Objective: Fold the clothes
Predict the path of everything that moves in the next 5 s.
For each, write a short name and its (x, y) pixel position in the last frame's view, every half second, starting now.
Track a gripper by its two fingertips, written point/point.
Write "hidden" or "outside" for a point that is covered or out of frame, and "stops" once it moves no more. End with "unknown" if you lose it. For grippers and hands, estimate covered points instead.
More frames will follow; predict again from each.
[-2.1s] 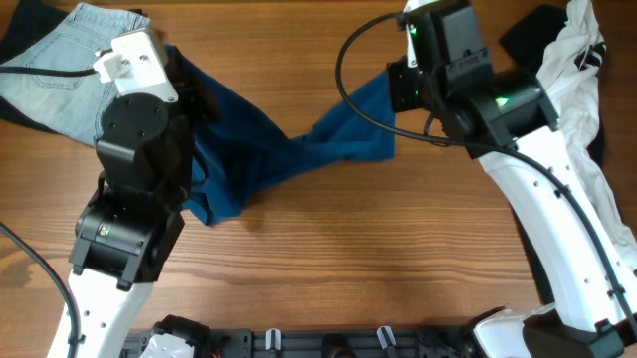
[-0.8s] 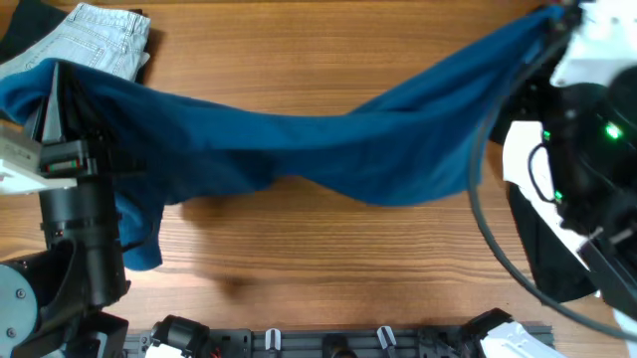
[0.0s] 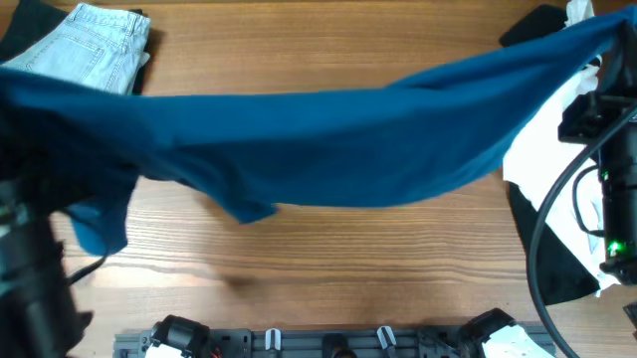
blue t-shirt: (289, 141) (264, 162) (285, 161) (301, 166) (303, 171) (308, 171) (313, 161) (317, 156) (316, 149) (314, 144) (313, 138)
robot's left gripper: outside outside outside (4, 56)/(5, 55) (82, 38)/(82, 38) (131, 23)/(131, 23) (146, 23)/(147, 23) (183, 29)/(183, 29) (187, 23)/(187, 23) (197, 7)/(197, 7) (167, 13)/(191, 1)
robot's right gripper: (627, 19)/(628, 19) (629, 23)/(630, 23) (614, 55)/(615, 55) (591, 101)/(592, 102) (552, 112)/(552, 112) (465, 68)/(466, 68) (489, 52)/(490, 52) (472, 46)/(473, 46) (454, 16)/(454, 16) outside (438, 1)/outside

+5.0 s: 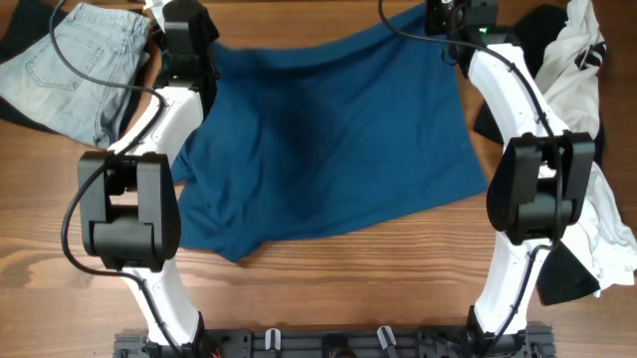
robot's left gripper: (167, 13)/(191, 1) (162, 22)/(205, 1) (199, 31)/(242, 16) (199, 32)/(240, 17) (199, 39)/(239, 26) (215, 35)/(255, 24) (218, 47)/(226, 45) (241, 115)/(245, 115) (254, 147)/(268, 145) (257, 145)/(274, 142) (263, 139)/(284, 135)
robot's right gripper: (438, 1)/outside (417, 2)/outside (413, 39)/(458, 34) (412, 41)/(457, 38) (409, 45)/(453, 42) (413, 39)/(459, 36) (423, 61)/(473, 61) (396, 117)/(443, 121) (390, 128)/(438, 132) (389, 127)/(437, 130) (384, 128)/(431, 131)

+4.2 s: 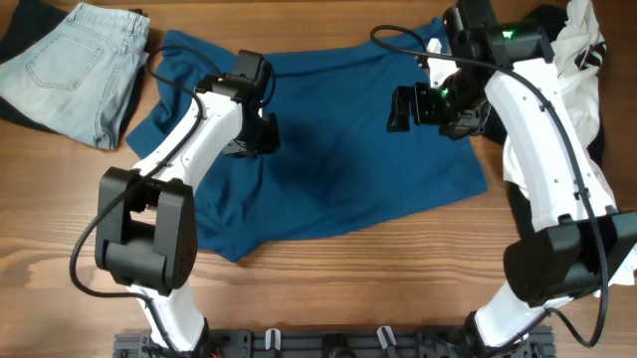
robot's left gripper: (254, 150)/(269, 148) (261, 137)/(283, 134) (257, 130)/(279, 125) (228, 184)/(257, 179) (227, 226)/(261, 221) (234, 265)/(265, 258) (232, 264)/(267, 256) (225, 280)/(266, 270) (235, 242)/(280, 226) (230, 254)/(270, 235) (232, 255)/(270, 231)

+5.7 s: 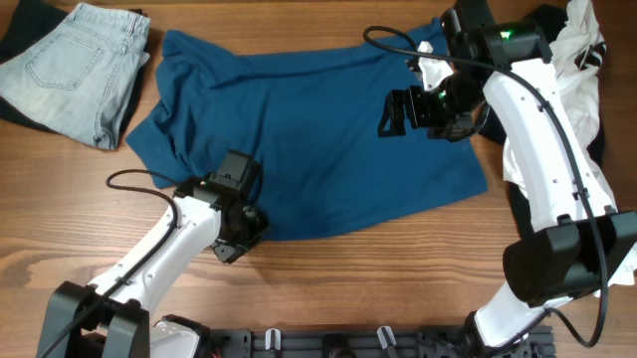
blue t-shirt: (309, 140) (308, 143) (305, 153) (300, 172) (296, 187) stops
robot's left gripper: (252, 245)/(252, 245) (254, 248)/(254, 248) (248, 287)/(248, 287) (229, 301)/(276, 276) (262, 261)/(278, 252) (272, 236)/(284, 230) (275, 200)/(283, 195) (268, 187)/(288, 172) (234, 163)/(255, 144) stops
robot's right gripper: (380, 133)/(426, 135) (380, 133)/(426, 135) (380, 132)/(426, 134) (386, 129)/(432, 133) (416, 168)/(457, 187) (417, 194)/(441, 205) (413, 191)/(437, 202) (414, 185)/(440, 194) (413, 189)/(447, 195) (413, 229)/(454, 247) (411, 265)/(449, 288)

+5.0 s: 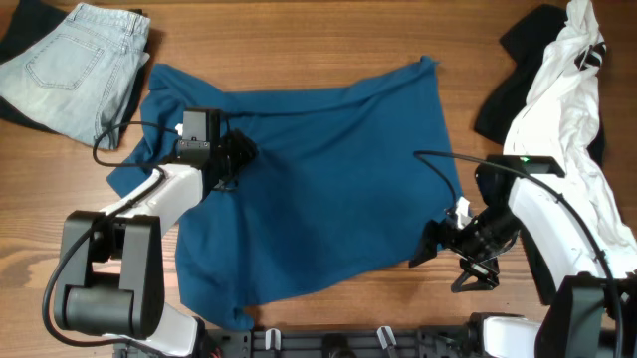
robot's right gripper: (411, 265)/(449, 288) (429, 202)/(456, 233) (434, 226)/(466, 264) (439, 210)/(467, 247) (439, 220)/(463, 250) (452, 225)/(453, 225) (451, 241)/(451, 242) (468, 240)/(468, 240) (460, 268)/(461, 268) (454, 243)/(454, 243) (441, 205)/(457, 240)

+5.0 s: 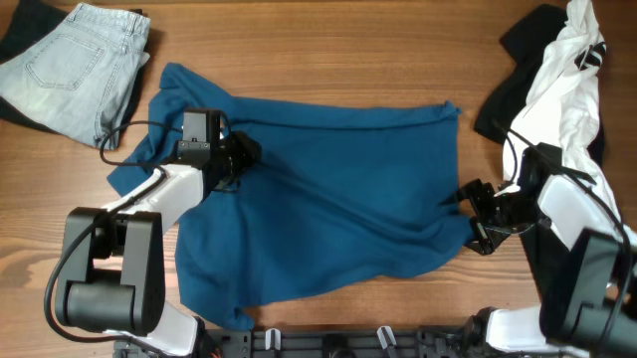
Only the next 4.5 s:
robot's right gripper: (441, 205)/(457, 240) (467, 193)/(488, 217) (467, 244)/(475, 252) (455, 280)/(455, 280) (447, 249)/(447, 249) (435, 248)/(435, 249) (434, 229)/(434, 229) (461, 222)/(461, 223) (508, 218)/(508, 218) (492, 243)/(492, 243)

